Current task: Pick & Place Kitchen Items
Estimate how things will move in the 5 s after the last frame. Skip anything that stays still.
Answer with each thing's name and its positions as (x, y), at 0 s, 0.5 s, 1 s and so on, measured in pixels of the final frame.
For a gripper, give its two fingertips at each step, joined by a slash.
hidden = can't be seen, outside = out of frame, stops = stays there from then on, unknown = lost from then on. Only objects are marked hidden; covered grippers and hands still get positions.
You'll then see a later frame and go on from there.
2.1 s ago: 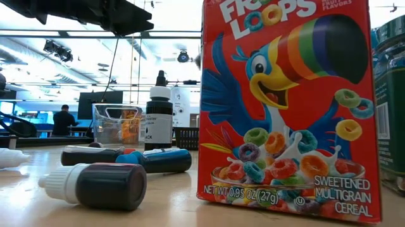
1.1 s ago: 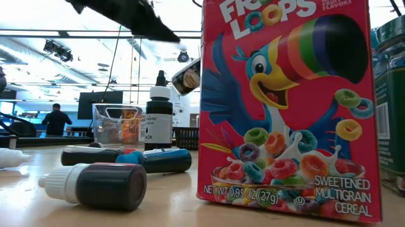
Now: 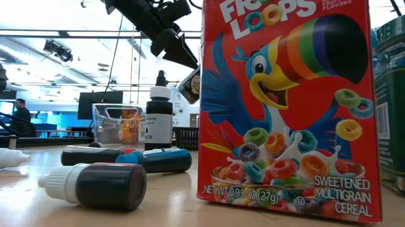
spice jar with tan lid: (197, 83) (191, 74) (186, 67) (185, 66) (184, 66) (166, 59) (154, 75) (139, 104) (129, 119) stops
robot's left gripper: (196, 61)/(196, 65) (195, 67)/(194, 70) (192, 67)/(193, 72) (192, 68)/(193, 71) (188, 68)/(192, 72) (167, 55)/(175, 60) (155, 77)/(164, 77) (141, 105)/(152, 105) (124, 117)/(137, 119) (123, 117)/(136, 119) (128, 110)/(140, 112)
robot's right gripper: (206, 70)/(210, 75) (204, 68)/(208, 73) (189, 52)/(194, 60) (188, 51)/(194, 60) (194, 46)/(200, 50) (204, 39)/(211, 41) (207, 44)/(215, 46) (202, 37)/(208, 42) (198, 31)/(205, 39) stops

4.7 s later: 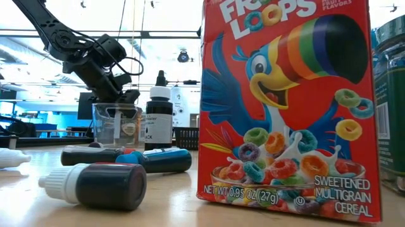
robot's left gripper: (124, 117)/(137, 118) (128, 109)/(140, 112) (128, 111)/(138, 113) (126, 114)/(136, 117) (136, 84)/(147, 86) (133, 49)/(139, 44) (132, 47)/(138, 41) (130, 54)/(136, 48) (129, 56)/(135, 49) stops
robot's right gripper: (198, 31)/(205, 39) (198, 31)/(205, 39) (198, 31)/(205, 39) (198, 31)/(205, 39) (200, 35)/(209, 39) (184, 11)/(187, 23) outside/(196, 9) (283, 45)/(284, 61) (303, 62)/(298, 78) (316, 85)/(305, 100) (321, 108)/(306, 119)

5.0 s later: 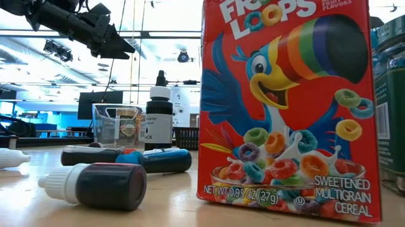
red spice tin: hidden hidden hidden (182, 12) (162, 48) (154, 82) (155, 104) (159, 114) (161, 116) (161, 115) (159, 112)
clear plastic bin: (118, 125) (118, 125) (118, 125) (118, 125) (118, 125) (118, 125) (119, 125) (123, 125) stops
robot's left gripper: (129, 58)/(134, 51) (129, 58)/(134, 51) (129, 58)/(134, 51) (130, 56)/(135, 50) (130, 56)/(135, 49) (131, 53)/(136, 46) (131, 53)/(136, 46) (131, 53)/(136, 46) (131, 53)/(136, 46) (131, 55)/(136, 49) (139, 82)/(145, 79)
robot's right gripper: (321, 108)/(306, 119) (310, 98)/(304, 110) (279, 38)/(276, 53) outside (162, 40)/(166, 38) (151, 72)/(155, 72) (153, 92)/(160, 93) (157, 103)/(163, 104) (156, 101)/(162, 102) (154, 100)/(161, 102) (152, 99)/(159, 101)

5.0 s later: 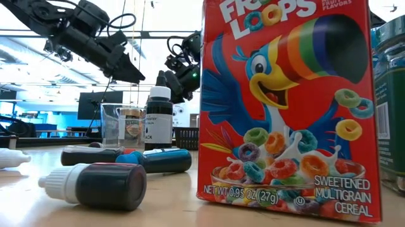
red spice tin: (159, 112) (160, 118) (159, 112) (154, 99) (148, 85) (143, 78) (140, 95) (137, 112) (135, 124) (134, 129) (134, 129)
robot's left gripper: (139, 82)/(145, 79) (144, 74)/(150, 70) (143, 76)/(149, 72) (137, 84)/(141, 86) (146, 79)/(144, 77) (146, 78)/(145, 77) (144, 84)/(145, 82) (150, 112)/(155, 111) (152, 118)/(159, 118) (147, 123)/(155, 124) (145, 123)/(154, 123)
robot's right gripper: (152, 99)/(159, 101) (156, 104)/(163, 107) (151, 98)/(157, 101) (149, 86)/(156, 89) (145, 68)/(148, 71) (142, 60)/(145, 63) (147, 48)/(153, 51) (162, 25)/(166, 29) (165, 37)/(169, 42) stops

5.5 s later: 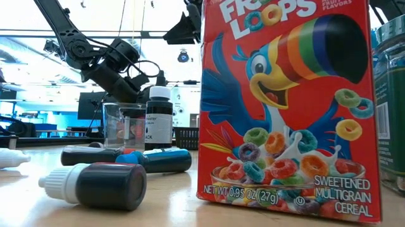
robot's left gripper: (150, 120)/(161, 117) (132, 99)/(140, 100) (132, 124)/(133, 125) (148, 118)/(148, 118) (151, 117)/(151, 117) (148, 106)/(148, 106) (146, 125)/(146, 125) (160, 115)/(160, 115) (163, 112)/(163, 112) (157, 47)/(157, 47) (146, 36)/(146, 35)
robot's right gripper: (164, 35)/(168, 39) (165, 36)/(169, 42) (165, 36)/(169, 42) (165, 36)/(169, 42) (165, 37)/(169, 42) (167, 42)/(171, 48) (165, 49)/(168, 55) (164, 48)/(168, 54) (161, 43)/(163, 52) (161, 29)/(164, 41) outside

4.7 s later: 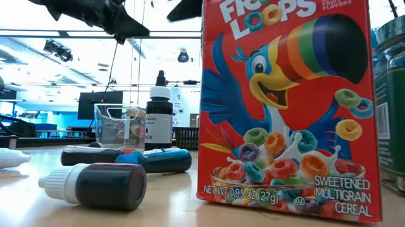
Froot Loops cereal box: (287, 106) (287, 106) (287, 106) (287, 106) (287, 106) (287, 106) (287, 106) (287, 106) (287, 106) (282, 106) (273, 105)
robot's left gripper: (149, 33)/(149, 33) (146, 43)/(146, 42) (147, 42)/(148, 38) (145, 48)/(146, 44) (144, 50)/(145, 46) (144, 50)/(145, 46) (143, 51)/(145, 46) (143, 51)/(145, 46) (143, 51)/(145, 46) (144, 49)/(145, 44) (142, 54)/(143, 49)
robot's right gripper: outside/(168, 15) outside outside outside outside outside/(356, 14) outside/(360, 29) outside/(352, 94) outside/(359, 90) (387, 74)/(317, 86) (354, 50)/(312, 80)

